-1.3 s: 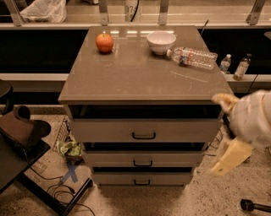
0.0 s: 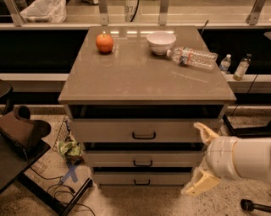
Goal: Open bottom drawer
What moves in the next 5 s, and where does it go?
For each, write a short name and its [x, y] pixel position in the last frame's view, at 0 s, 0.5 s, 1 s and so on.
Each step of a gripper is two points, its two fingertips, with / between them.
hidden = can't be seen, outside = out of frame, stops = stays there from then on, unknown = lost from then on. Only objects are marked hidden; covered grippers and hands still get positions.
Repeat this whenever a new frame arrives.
white robot gripper with tan fingers: [194, 124]/[182, 193] [184, 134]/[170, 194] [177, 139]/[163, 193] [171, 141]/[159, 192] [170, 146]/[158, 195] [172, 154]/[161, 201] [174, 166]/[163, 210] [172, 171]/[162, 214] [167, 173]/[159, 214] [163, 171]/[155, 210] [159, 167]/[152, 202]

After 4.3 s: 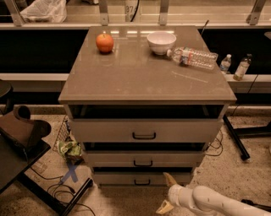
gray drawer with black handle: [142, 178] [142, 178] [142, 178] [142, 178] [142, 178] [142, 179] [142, 181] [142, 184] [142, 185] stops
white robot gripper with tan fingers: [164, 173]/[156, 212] [160, 169]/[153, 205] [157, 168]/[151, 197] [155, 169]/[150, 188] [153, 170]/[149, 180] [153, 171]/[149, 181] [153, 175]/[151, 184] [157, 183]/[155, 192] [158, 185]/[156, 194] [159, 187]/[157, 196] [160, 188]/[158, 198]

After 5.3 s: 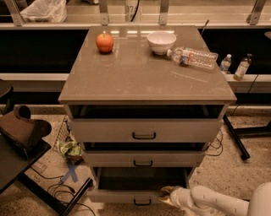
gray drawer with black handle: [142, 187] [142, 188] [142, 189] [142, 190] stops
white robot gripper with tan fingers: [160, 189]/[159, 199] [162, 191]/[161, 201] [164, 194]/[162, 203] [165, 196]/[163, 205] [167, 199]/[165, 208] [168, 202]/[166, 211] [169, 201]/[167, 210] [170, 201]/[169, 209] [171, 200]/[170, 208] [183, 198]/[183, 204] [186, 196]/[186, 201]

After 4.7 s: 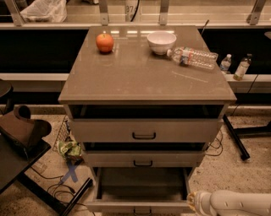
gray drawer with black handle: [142, 192] [142, 192] [142, 192] [142, 192] [142, 192] [142, 192] [142, 192] [142, 193] [142, 195] [142, 198] [142, 201]
white robot gripper with tan fingers: [188, 197]/[187, 202] [185, 196]/[184, 200] [180, 194]/[180, 198] [173, 186]/[172, 190] [166, 182]/[166, 186] [162, 182]/[162, 186] [162, 186]/[161, 189] [162, 194]/[162, 198] [163, 200]/[162, 205] [164, 206]/[164, 211] [166, 211]/[166, 214]

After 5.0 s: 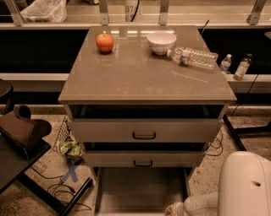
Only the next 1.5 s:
white robot gripper with tan fingers: [166, 211]/[166, 214] [167, 205]/[166, 214] [169, 198]/[167, 214] [169, 194]/[167, 214]

